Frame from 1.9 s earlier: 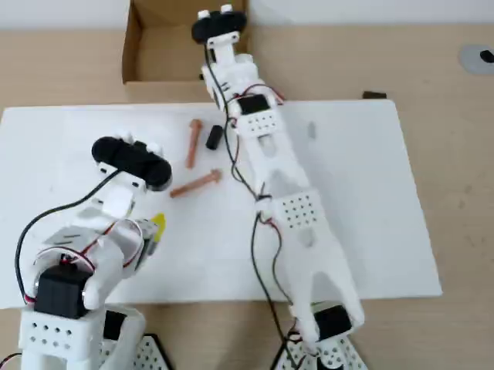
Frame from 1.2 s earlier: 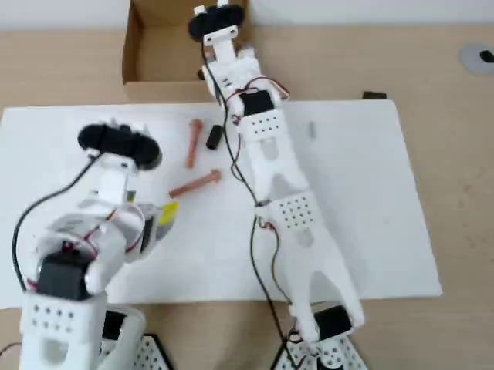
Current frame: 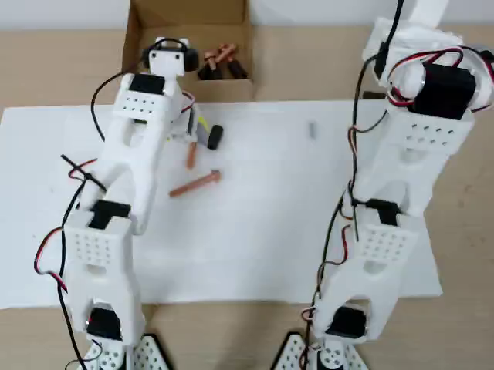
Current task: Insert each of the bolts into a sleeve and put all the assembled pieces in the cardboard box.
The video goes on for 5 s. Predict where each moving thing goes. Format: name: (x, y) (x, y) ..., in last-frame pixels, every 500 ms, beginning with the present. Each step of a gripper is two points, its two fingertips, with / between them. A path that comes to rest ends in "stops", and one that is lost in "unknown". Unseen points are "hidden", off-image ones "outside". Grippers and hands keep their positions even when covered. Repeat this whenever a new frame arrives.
copper bolt: (193, 143) (193, 143) (194, 143) (188, 146) (187, 147) (187, 147) (174, 144) (158, 140) (142, 136) hidden hidden
black sleeve: (215, 137) (224, 140) (234, 141) stops
left gripper: (170, 128)/(199, 118) (174, 135)/(203, 126) (182, 116)/(206, 110) (181, 115)/(201, 109) (180, 119)/(200, 115) (183, 125)/(197, 122) (171, 122)/(184, 120) (155, 117)/(167, 115) (138, 113)/(151, 111) (126, 137)/(139, 136) (115, 169)/(128, 167)
right gripper: outside outside outside outside outside outside outside outside (269, 104)/(299, 100) (254, 114)/(285, 109) (236, 125)/(266, 119)

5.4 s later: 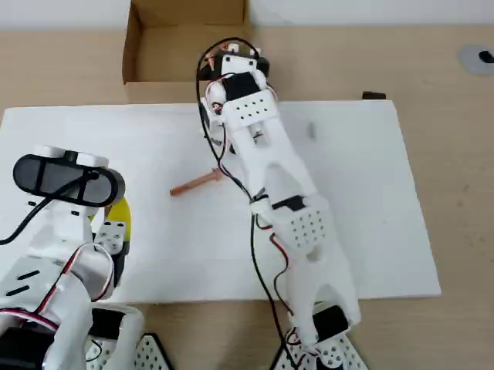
copper bolt: hidden (107, 190) (105, 190) (104, 190) (102, 183) (102, 161) (155, 148) (203, 148) (210, 137) (216, 117) (269, 103)
black sleeve: (237, 143) (237, 143) (236, 143) (238, 145) hidden (287, 17) (344, 137) (341, 181) (293, 168) (285, 148) (295, 141)
left gripper: (107, 194)/(120, 193) (104, 195)/(117, 195) (100, 193)/(114, 194) (99, 193)/(113, 193) (96, 185)/(112, 187) (96, 163)/(112, 164) (148, 148)/(164, 151) (194, 146)/(214, 151) (201, 136)/(224, 139) (207, 115)/(231, 117) (260, 103)/(282, 107)
right gripper: (222, 135)/(252, 127) (226, 141)/(254, 134) (228, 143)/(252, 138) (232, 143)/(249, 140) (241, 87)/(257, 84) (267, 25)/(288, 23) (333, 139)/(355, 137) (331, 180)/(351, 179) (285, 171)/(304, 168) (276, 150)/(295, 144) (286, 141)/(304, 136)

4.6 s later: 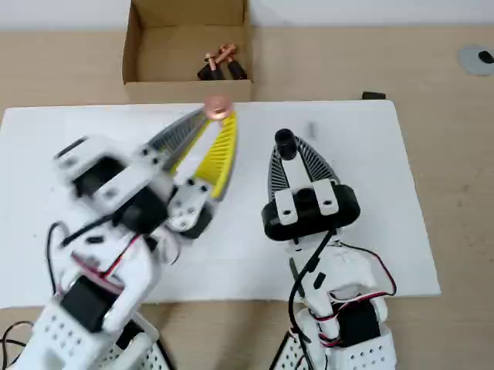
copper bolt: (217, 113) (282, 101) (307, 83) (324, 93) (326, 98) (327, 100) (323, 99) (318, 95) (319, 95) (320, 97) (325, 94)
black sleeve: (286, 144) (298, 140) (312, 138) (310, 136) (310, 136) (310, 136) (310, 136) (310, 136) (310, 136) (310, 136) hidden
left gripper: (208, 110)/(232, 113) (272, 101)/(295, 106) (298, 79)/(320, 86) (317, 89)/(339, 96) (320, 97)/(340, 103) (320, 100)/(340, 106) (316, 99)/(335, 104) (310, 93)/(331, 99) (311, 93)/(332, 99) (313, 95)/(333, 100) (320, 89)/(337, 94)
right gripper: (276, 145)/(296, 139) (288, 140)/(306, 135) (302, 139)/(321, 134) stops

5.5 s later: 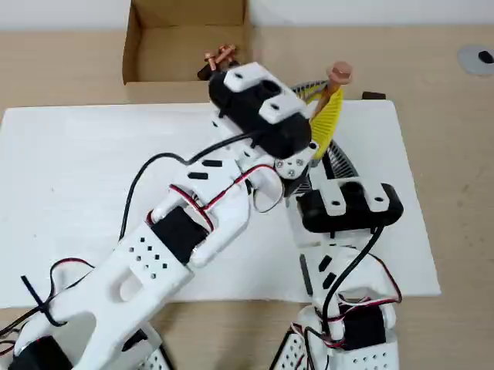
copper bolt: (330, 90) (317, 72) (323, 73) (330, 75) (336, 77) (336, 78) (334, 85) (328, 103) (323, 121) hidden hidden
left gripper: (326, 84)/(341, 89) (310, 67)/(325, 73) (317, 69)/(333, 75) (323, 71)/(340, 76) (330, 73)/(348, 78) (330, 73)/(347, 78) (323, 76)/(343, 83) (305, 82)/(334, 95) (286, 88)/(325, 107) (214, 122)/(252, 136) (129, 163)/(163, 170)
right gripper: (306, 138)/(325, 133) (306, 133)/(326, 129) (307, 134)/(329, 129) (309, 134)/(331, 129) (311, 135)/(333, 129) (312, 134)/(334, 129) (312, 134)/(334, 129) (311, 134)/(333, 128) (310, 134)/(331, 127) (278, 82)/(298, 76) (238, 17)/(257, 13)

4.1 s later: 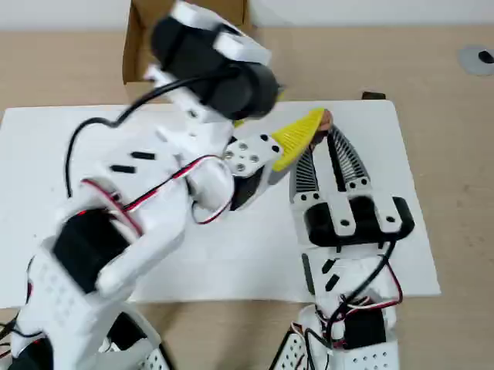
copper bolt: (322, 124) hidden hidden hidden hidden hidden (206, 66) (206, 66) (206, 66) (206, 66) hidden
black sleeve: (317, 139) hidden hidden hidden hidden hidden (211, 75) stops
left gripper: (283, 89)/(323, 109) (197, 130)/(234, 143) (112, 171)/(145, 177) (100, 177)/(134, 180) (121, 179)/(152, 187) (141, 180)/(171, 193) (162, 182)/(190, 200) (175, 178)/(199, 193) (187, 174)/(207, 187) (200, 170)/(216, 180) (198, 146)/(213, 155)
right gripper: (310, 134)/(331, 126) (270, 69)/(290, 64) (230, 4)/(249, 1) (211, 35)/(227, 33) (229, 32)/(250, 29) (246, 28)/(272, 25) (264, 25)/(295, 21) (333, 28)/(361, 23) (403, 31)/(427, 25) (472, 35)/(492, 27) (473, 34)/(492, 27)

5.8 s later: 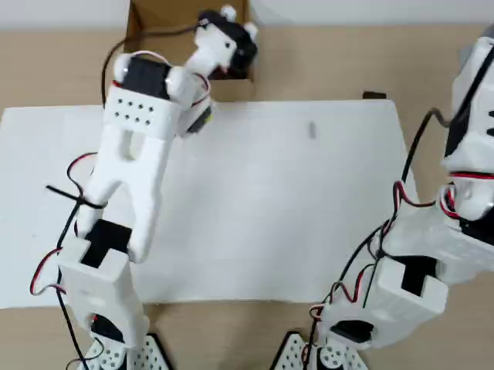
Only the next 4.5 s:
copper bolt: hidden hidden (107, 159) (142, 183) (150, 196) (156, 214) (157, 224) stops
left gripper: (196, 109)/(209, 116) (139, 135)/(156, 136) (101, 160)/(120, 157) (137, 183)/(153, 181) (145, 197)/(160, 194) (151, 214)/(165, 211) (154, 224)/(167, 221) stops
right gripper: (475, 32)/(492, 26) (413, 69)/(432, 65) (355, 114)/(375, 111) (324, 182)/(343, 180) (309, 193)/(326, 191) (303, 200)/(319, 197) (299, 214)/(314, 211) stops

